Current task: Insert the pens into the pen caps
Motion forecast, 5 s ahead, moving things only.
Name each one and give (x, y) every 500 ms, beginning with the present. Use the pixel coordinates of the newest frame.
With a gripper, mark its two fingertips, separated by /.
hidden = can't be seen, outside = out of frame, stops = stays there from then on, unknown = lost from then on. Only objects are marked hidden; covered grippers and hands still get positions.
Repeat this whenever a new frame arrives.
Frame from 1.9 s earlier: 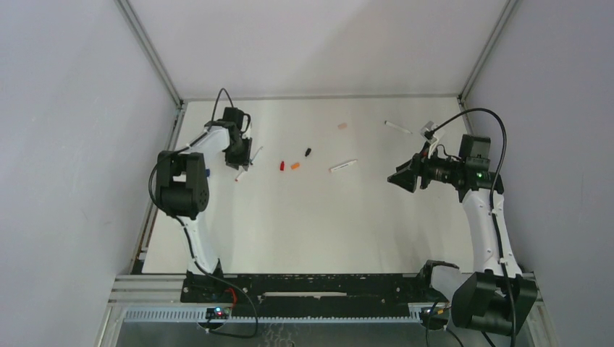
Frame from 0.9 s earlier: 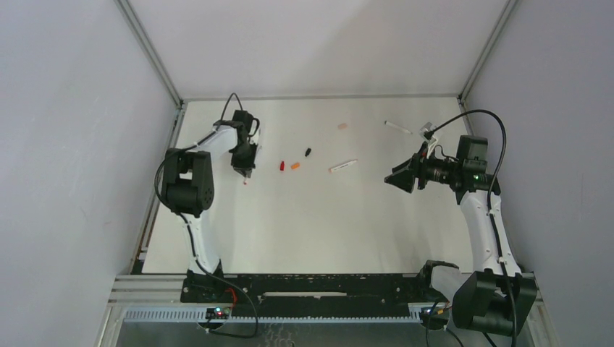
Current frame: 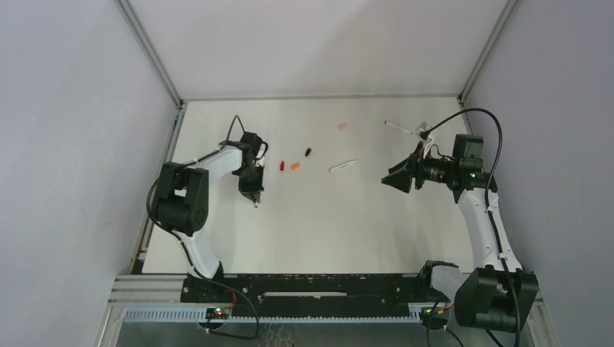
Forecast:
white pen with red tip: (257, 187) (256, 188) (272, 174) (300, 148) (318, 133) (328, 126) (333, 125) (335, 133) (336, 137) (336, 133) (336, 129)
robot's left gripper: (257, 201)/(259, 201) (258, 195)/(263, 195) (262, 197)/(262, 197) (298, 153)/(298, 153) (322, 126)/(322, 126) (332, 125)/(332, 125) (332, 124)/(334, 125) (328, 132)/(332, 141) (336, 135)/(338, 139) (339, 133)/(339, 133) (339, 125)/(339, 125)
robot's right gripper: (381, 180)/(388, 171) (375, 183)/(381, 174) (371, 186)/(376, 177) (351, 180)/(355, 167) (331, 160)/(335, 148) (325, 146)/(327, 141) (328, 140)/(328, 140) (335, 149)/(335, 149) (332, 156)/(332, 156) (333, 153)/(333, 147) (331, 147)/(331, 143)

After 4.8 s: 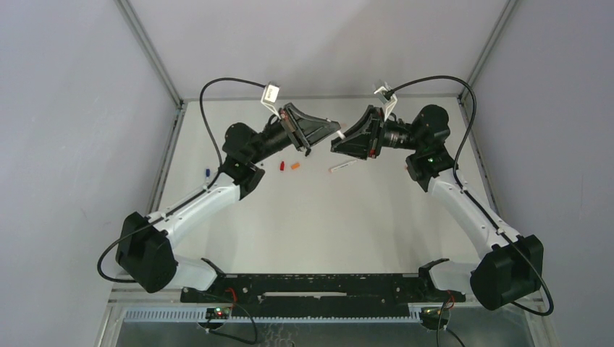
white pen with red tip: (336, 129) (336, 128) (338, 130) (347, 142) (357, 154) (360, 152) (360, 152) (360, 152) (360, 152) (362, 158) (364, 171)
red pen cap: (282, 166) (282, 166) (282, 166) (282, 166) (282, 166) (282, 166) (282, 166) (282, 166) (282, 166) (282, 167) (297, 181)
robot's left gripper: (338, 126)/(338, 126) (340, 127)/(340, 127) (341, 125)/(342, 128) (286, 118)/(299, 122) (270, 164)/(284, 159) (274, 164)/(284, 163) (278, 166)/(284, 165) (280, 167)/(285, 166) (281, 169)/(285, 169) (281, 169)/(283, 169) (293, 177)/(295, 178)
robot's right gripper: (331, 149)/(331, 143) (329, 146)/(329, 142) (329, 146)/(329, 145) (341, 158)/(342, 157) (350, 166)/(350, 165) (354, 164)/(354, 163) (354, 164)/(354, 163) (354, 164)/(354, 163) (354, 163)/(354, 163) (355, 164)/(355, 163) (359, 173)/(359, 171)

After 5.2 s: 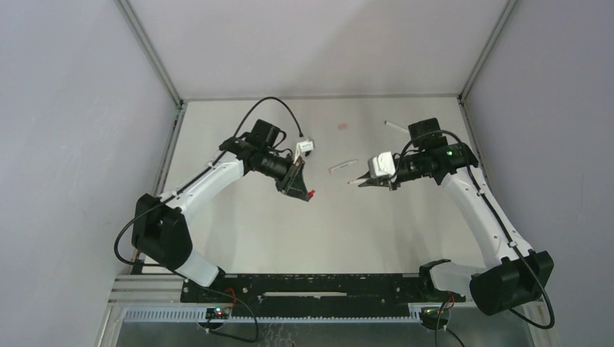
white pen with red tip: (364, 180) (359, 195) (352, 203) (349, 205) stops
red pen cap: (311, 195) (322, 215) (325, 219) stops
robot's left gripper: (308, 198)/(309, 199) (319, 219)/(319, 220) (322, 224)/(322, 225) stops
robot's right gripper: (357, 183)/(357, 181) (353, 196)/(352, 195) (345, 204)/(344, 203) (341, 205)/(340, 204) stops

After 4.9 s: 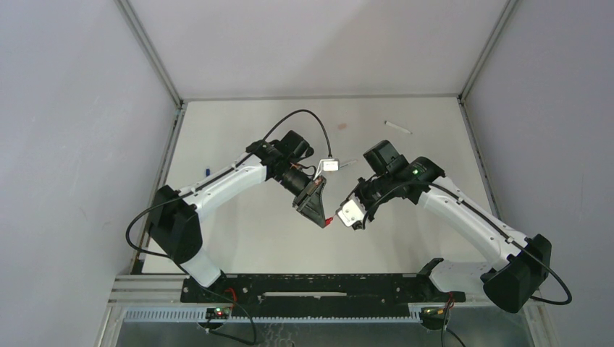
white pen with red tip: (345, 207) (345, 207) (344, 209) (343, 212) (343, 215) (342, 217) (340, 220) (344, 217) (352, 197) (352, 165) (352, 143)
red pen cap: (328, 220) (329, 220) (329, 221) (330, 221) (331, 221) (331, 224) (328, 225) (331, 221) (339, 196) (343, 160) (345, 136)
robot's left gripper: (325, 225)/(325, 226) (326, 225)/(326, 226) (325, 226)/(325, 227) (326, 226)/(326, 226) (328, 224)/(328, 225) (328, 225)/(329, 225) (334, 217)/(335, 219) (328, 188)/(332, 192) (303, 118)/(317, 134) (301, 122)/(310, 122) (328, 141)/(335, 139)
robot's right gripper: (341, 208)/(340, 207) (341, 208)/(340, 207) (341, 209)/(340, 208) (340, 211)/(339, 210) (341, 213)/(340, 211) (342, 218)/(341, 216) (339, 221)/(338, 220) (343, 220)/(343, 219) (350, 203)/(350, 201) (349, 174)/(350, 174) (346, 158)/(346, 158)

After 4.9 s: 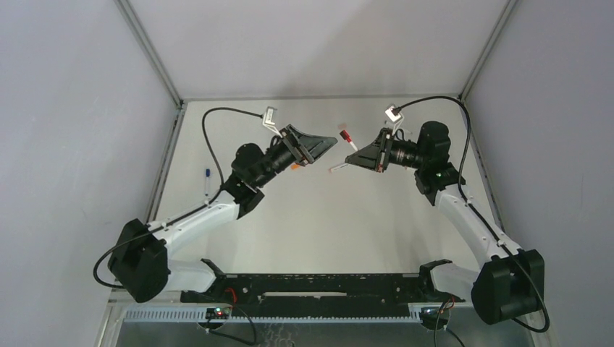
white pen with red tip: (352, 144) (347, 141) (347, 139) (346, 138) (343, 141) (304, 161) (247, 188) (223, 186) (219, 184) (215, 183) (214, 182)
red pen cap: (345, 136) (341, 131) (340, 130) (340, 128) (337, 131) (299, 146) hidden hidden hidden (213, 172) (213, 172)
robot's left gripper: (327, 141)/(334, 139) (339, 143)/(345, 141) (347, 140)/(349, 139) (349, 138)/(349, 138) (348, 138)/(348, 138) (305, 155)/(305, 155) (245, 185)/(245, 185) (224, 183)/(224, 183) (215, 176)/(216, 176) (212, 174)/(217, 174) (217, 143)/(221, 142)
robot's right gripper: (346, 159)/(347, 159) (341, 156)/(341, 156) (339, 154)/(339, 154) (338, 153)/(339, 153) (337, 161)/(341, 155) (351, 172)/(356, 161) (355, 179)/(359, 168) (356, 178)/(361, 168) (358, 177)/(364, 167) (360, 175)/(365, 165) (367, 172)/(373, 163)

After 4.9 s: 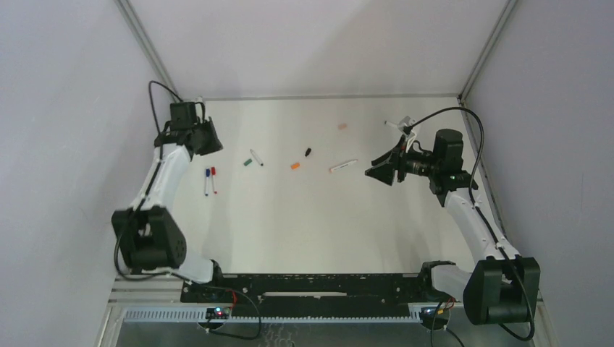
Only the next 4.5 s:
white pen with dark green tip: (256, 157) (256, 157) (256, 157) (256, 157) (256, 157) (256, 157) (256, 158) (272, 149) (298, 138) (325, 127)
robot's left gripper: (217, 148)/(221, 147) (197, 119)/(218, 109) (239, 140)/(250, 131) (254, 145)/(261, 141) (256, 157)/(261, 154) (257, 162)/(260, 160) (259, 161)/(259, 161) (269, 155)/(269, 155) (314, 133)/(314, 133) (340, 134)/(340, 134)
robot's right gripper: (366, 172)/(372, 163) (382, 155)/(390, 147) (399, 155)/(408, 152) (395, 153)/(403, 151) (393, 152)/(400, 150) (390, 152)/(397, 150) (388, 152)/(395, 151) (374, 155)/(379, 153) (369, 138)/(371, 134) (348, 124)/(350, 115)

